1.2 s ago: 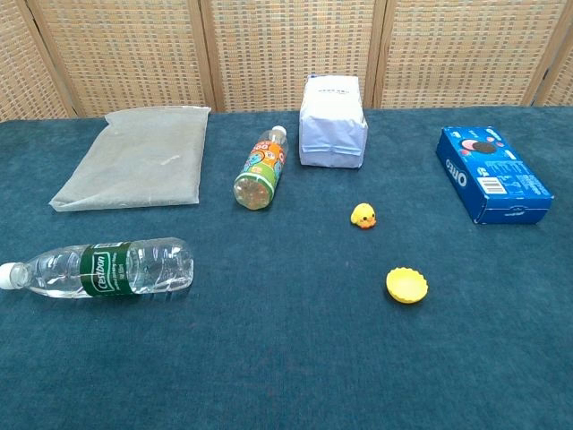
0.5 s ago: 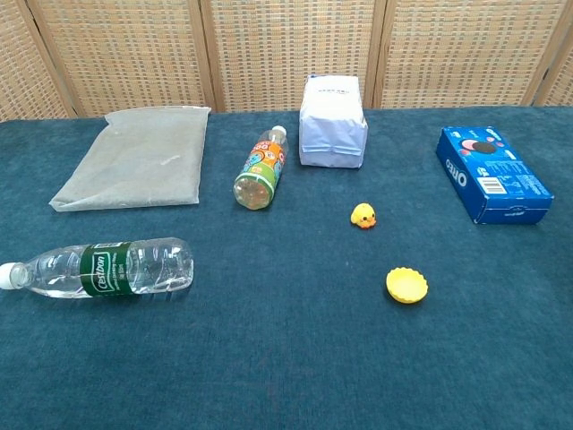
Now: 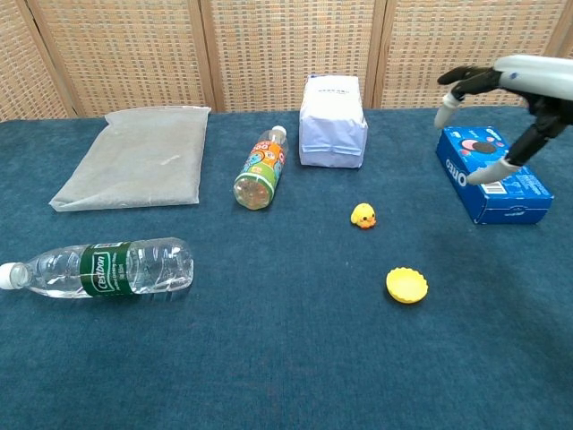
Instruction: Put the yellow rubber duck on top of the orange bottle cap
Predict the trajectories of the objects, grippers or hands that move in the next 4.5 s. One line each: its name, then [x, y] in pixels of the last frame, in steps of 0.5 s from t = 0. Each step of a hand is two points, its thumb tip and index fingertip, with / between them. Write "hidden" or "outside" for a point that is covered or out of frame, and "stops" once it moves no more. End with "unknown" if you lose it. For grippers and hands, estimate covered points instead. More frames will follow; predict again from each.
yellow rubber duck: [363, 216] [363, 216] [363, 216] [363, 216] [365, 214] [377, 215] [398, 259] [403, 274] [407, 282] [407, 283]
silver and black robot hand: [469, 179]/[439, 125] [396, 221]/[378, 184] [381, 227]/[369, 197] [373, 224]/[365, 202] [374, 224]/[369, 202] [389, 226]/[380, 200] [413, 270]/[398, 241] [419, 284]/[403, 257] [426, 289]/[380, 224] [477, 224]/[424, 112]

